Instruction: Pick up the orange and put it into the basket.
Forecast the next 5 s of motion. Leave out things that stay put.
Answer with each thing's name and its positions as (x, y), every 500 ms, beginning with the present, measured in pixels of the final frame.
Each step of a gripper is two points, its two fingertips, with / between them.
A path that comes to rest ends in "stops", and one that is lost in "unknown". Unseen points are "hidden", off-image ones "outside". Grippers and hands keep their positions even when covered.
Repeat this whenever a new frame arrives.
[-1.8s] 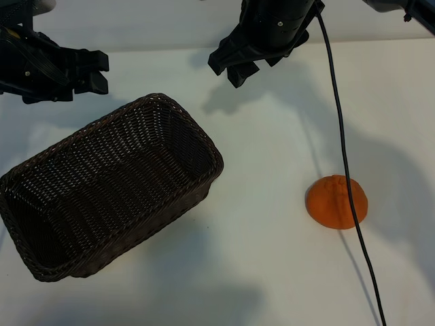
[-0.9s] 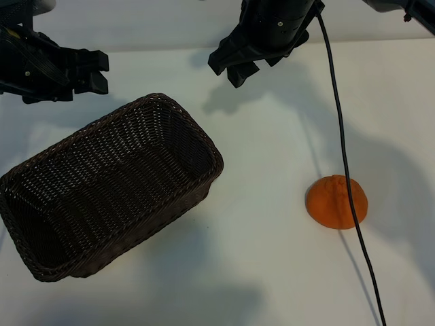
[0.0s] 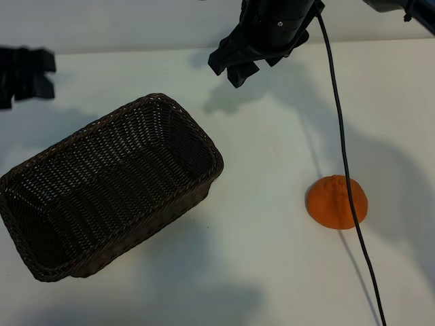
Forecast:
dark brown wicker basket: (110, 187) (110, 187) (117, 182) (124, 176) (129, 175) (133, 175) (143, 175) (145, 175) (145, 175) (146, 173) (148, 171)
robot's left gripper: (8, 102)/(49, 93) outside/(23, 182) outside outside/(17, 228) (19, 217)/(48, 196) (2, 231)/(34, 208) (17, 235)/(48, 212) (17, 227)/(49, 205) (21, 234)/(53, 211) (22, 233)/(53, 210) (30, 231)/(61, 208)
robot's right gripper: (233, 82)/(263, 65) (233, 82)/(263, 65) (233, 82)/(263, 65) (233, 82)/(262, 65) (233, 83)/(262, 65) (233, 83)/(262, 65) (232, 83)/(261, 66) (229, 84)/(258, 67) stops

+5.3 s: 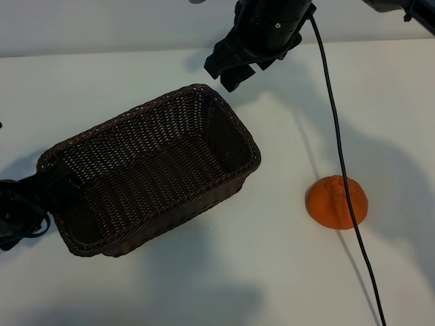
dark brown wicker basket: (149, 170) (149, 170) (149, 170) (148, 171) (144, 171) (137, 171) (145, 169) (162, 153) (179, 136) (189, 144) (189, 146)
robot's left gripper: (37, 223)/(66, 201) (40, 212)/(68, 189) (45, 212)/(73, 190) (52, 225)/(80, 203) (67, 222)/(74, 216) (62, 211)/(69, 206) (67, 195)/(75, 191) (82, 175)/(91, 173) (100, 148)/(107, 145) (115, 156)/(122, 154) (116, 159)/(123, 157)

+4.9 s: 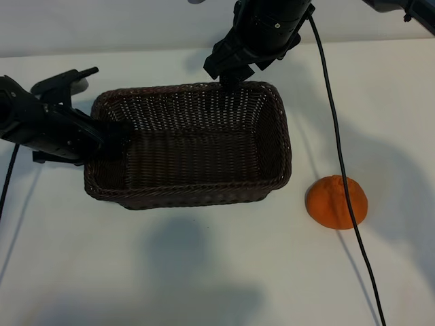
robot's left gripper: (115, 156)/(122, 154) (118, 159)/(125, 157) (108, 160)/(138, 149) (105, 153)/(134, 142) (70, 153)/(103, 145) (57, 139)/(91, 130) (55, 132)/(90, 123) (52, 121)/(87, 113) stops
robot's right gripper: (225, 87)/(253, 69) (225, 87)/(253, 69) (225, 87)/(253, 69) (225, 87)/(253, 69) (225, 87)/(253, 69) (225, 87)/(253, 69) (218, 88)/(247, 73) (250, 41)/(279, 21) (339, 69)/(371, 51) (369, 141)/(399, 123) (356, 174)/(384, 159)

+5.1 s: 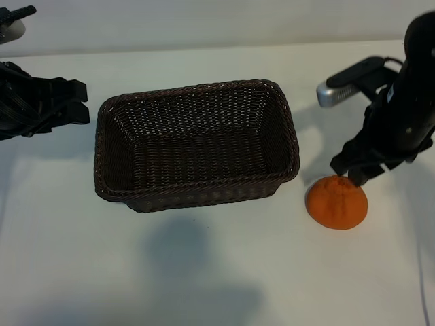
orange: (336, 202) (336, 202) (336, 202) (336, 202) (338, 204) (348, 194) (362, 174) (345, 124) (312, 101) (306, 98) (306, 98)
robot's right gripper: (354, 184)/(381, 169) (337, 185)/(364, 173) (330, 179)/(356, 166) (328, 191)/(353, 180) (328, 198)/(353, 187) (343, 202)/(347, 200) (362, 173)/(367, 171) (353, 114)/(358, 113) (312, 92)/(316, 91) stops

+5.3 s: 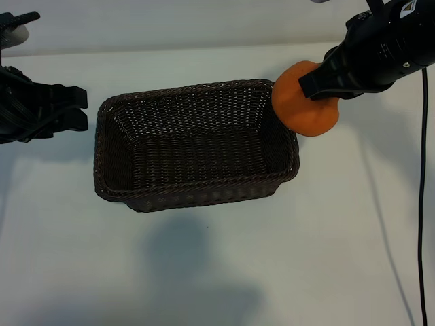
orange: (306, 98) (264, 113) (238, 123) (225, 131) (215, 148) (216, 157) stops
robot's right gripper: (311, 92)/(315, 90) (265, 109)/(269, 107) (224, 117)/(227, 115) (216, 133)/(219, 131) (206, 136)/(224, 122) (201, 133)/(227, 115) (239, 100)/(266, 77) (283, 89)/(314, 64) (285, 92)/(317, 70) (283, 105)/(315, 84) (283, 104)/(315, 84)

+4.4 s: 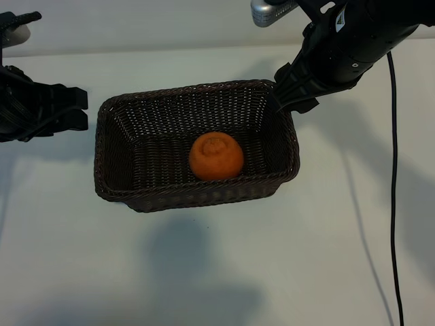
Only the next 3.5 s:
robot's left gripper: (54, 127)/(86, 122) (54, 125)/(86, 121) (54, 125)/(86, 121) (53, 116)/(85, 112) stops

